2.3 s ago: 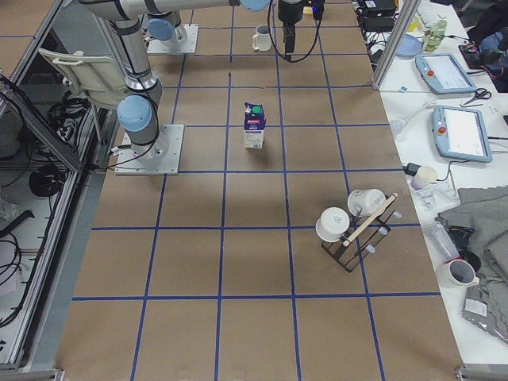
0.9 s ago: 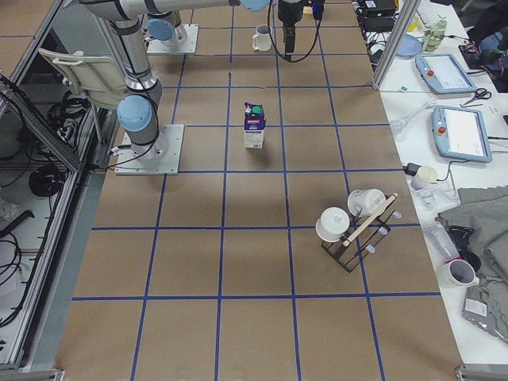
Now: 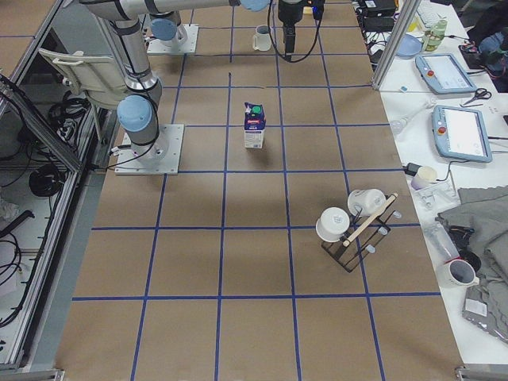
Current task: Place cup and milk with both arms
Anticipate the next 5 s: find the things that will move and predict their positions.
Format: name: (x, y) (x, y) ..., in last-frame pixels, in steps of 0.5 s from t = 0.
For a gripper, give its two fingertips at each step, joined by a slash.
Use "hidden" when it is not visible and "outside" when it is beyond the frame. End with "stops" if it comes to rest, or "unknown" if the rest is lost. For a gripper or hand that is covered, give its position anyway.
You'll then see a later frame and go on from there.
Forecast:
white mug: (262, 38) (262, 38) (262, 38) (262, 38) (262, 38) (274, 32) (291, 40) (309, 50) (315, 60) (312, 69) (303, 72)
left gripper: outside outside (263, 33)/(263, 28) (263, 33)/(263, 29) (263, 33)/(263, 30) (275, 26)/(275, 23) (291, 33)/(292, 30) (309, 43)/(310, 40) (315, 53)/(316, 50) (312, 63)/(313, 60) (304, 65)/(304, 62)

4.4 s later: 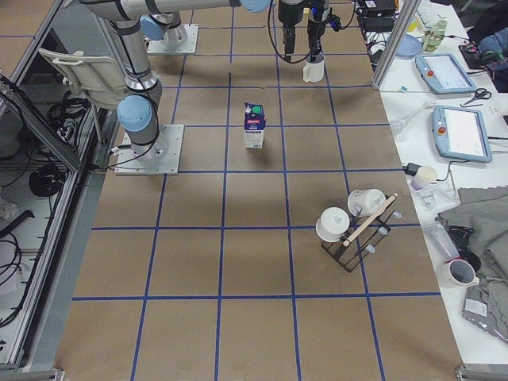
white mug: (314, 69) (305, 71) (295, 74) (288, 75) (283, 75) stops
left gripper: (314, 63)/(314, 60) (305, 65)/(306, 62) (296, 68)/(297, 64) (289, 68)/(290, 65) (284, 67)/(285, 63) (286, 64)/(286, 60) (287, 62)/(287, 57) outside outside outside outside
right gripper: (288, 61)/(288, 54) (288, 62)/(288, 55) (289, 63)/(289, 55) (289, 63)/(289, 56) (287, 66)/(288, 58) (282, 73)/(283, 66) (277, 80)/(278, 73) (267, 97)/(268, 90) (258, 111)/(259, 104) (254, 118)/(254, 111) (260, 112)/(260, 107)

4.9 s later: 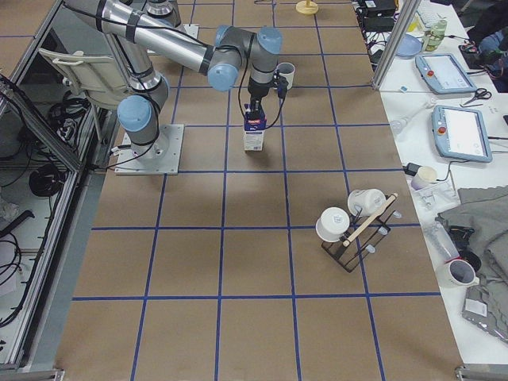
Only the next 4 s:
blue and white milk carton: (254, 129) (272, 111) (291, 94) (287, 88) (284, 84) stops
right gripper: (255, 117)/(255, 113) (273, 98)/(273, 94) (292, 79)/(292, 75) (288, 74)/(288, 69) (286, 71)/(286, 65) (284, 72)/(284, 65) (279, 62)/(279, 55) (275, 57)/(275, 49) (272, 55)/(272, 48)

